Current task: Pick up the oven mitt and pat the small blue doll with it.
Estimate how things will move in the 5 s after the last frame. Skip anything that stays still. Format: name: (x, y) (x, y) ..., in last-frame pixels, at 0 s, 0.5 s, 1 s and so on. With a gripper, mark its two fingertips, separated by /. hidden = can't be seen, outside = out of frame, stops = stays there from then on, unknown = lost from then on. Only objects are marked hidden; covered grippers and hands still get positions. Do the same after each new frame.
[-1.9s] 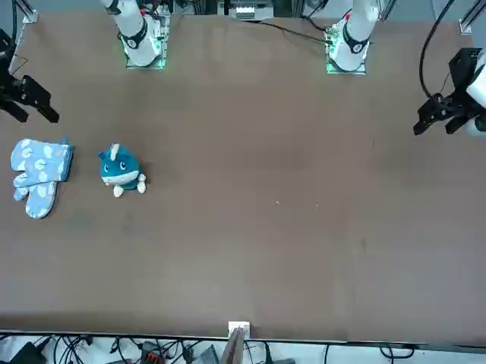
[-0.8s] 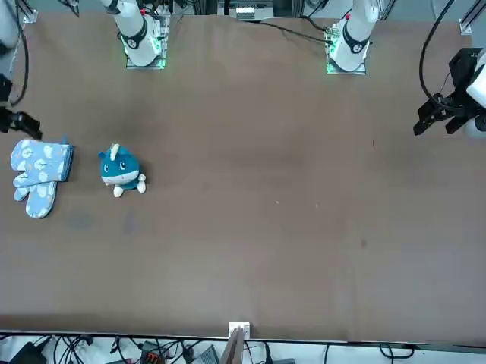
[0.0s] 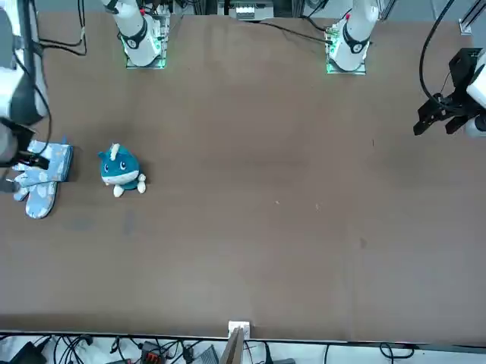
left gripper: (48, 166)/(30, 162) (58, 165)/(43, 163) (65, 165)/(51, 163) (70, 166)/(58, 165) (74, 167)/(64, 165) (75, 166)/(65, 165) (74, 165)/(66, 165) (73, 164)/(67, 164) (72, 162)/(68, 163) (70, 161)/(67, 162) (66, 161)/(63, 162)

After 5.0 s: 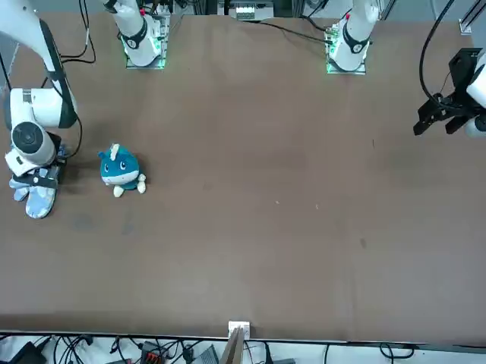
blue patterned oven mitt: (37, 162) (37, 161) (42, 160) (49, 162) (45, 164) (62, 165) (76, 168) (75, 169) (74, 169) (75, 169) (78, 167)
left gripper: (66, 161)/(63, 162) (59, 157)/(56, 158) (42, 151)/(39, 153) (32, 148)/(30, 150) (34, 150)/(33, 153) (47, 152)/(46, 155) (64, 155)/(62, 158) (63, 156)/(62, 159) (63, 157)/(61, 160) (63, 158)/(62, 161) (67, 157)/(66, 160)

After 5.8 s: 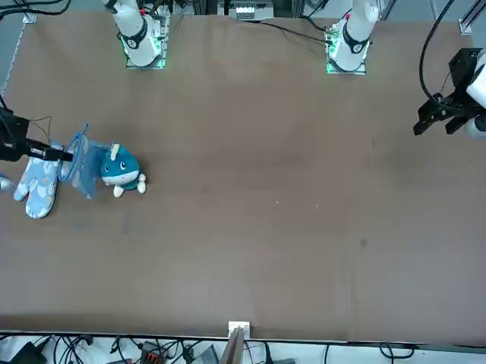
blue patterned oven mitt: (84, 163) (79, 166) (73, 168) (81, 158) (85, 162) (81, 175) (73, 179) (57, 174) (39, 162) (24, 152) (5, 148)
left gripper: (74, 156)/(72, 159) (66, 158)/(65, 161) (59, 159)/(58, 162) (67, 151)/(66, 154) (73, 156)/(72, 159) (70, 168)/(69, 171) (59, 171)/(57, 174) (42, 165)/(41, 168) (23, 151)/(22, 155) (9, 143)/(8, 146) outside

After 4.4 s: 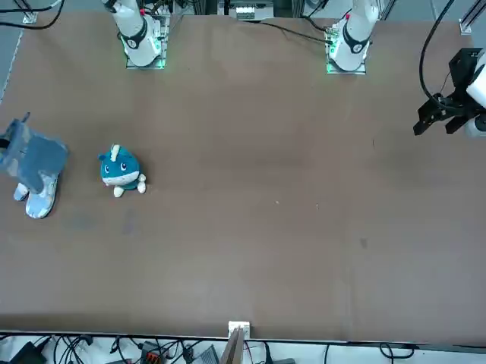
blue patterned oven mitt: (33, 155) (6, 148) (1, 149) (8, 156) (22, 161) (34, 160) (41, 162) (46, 163) stops
left gripper: (9, 143)/(8, 146) outside outside outside (20, 150)/(19, 153) (38, 149)/(38, 152) (52, 152)/(51, 155) (65, 159)/(64, 162) (52, 163)/(40, 165) (34, 158)/(8, 162) (36, 145)/(7, 148)

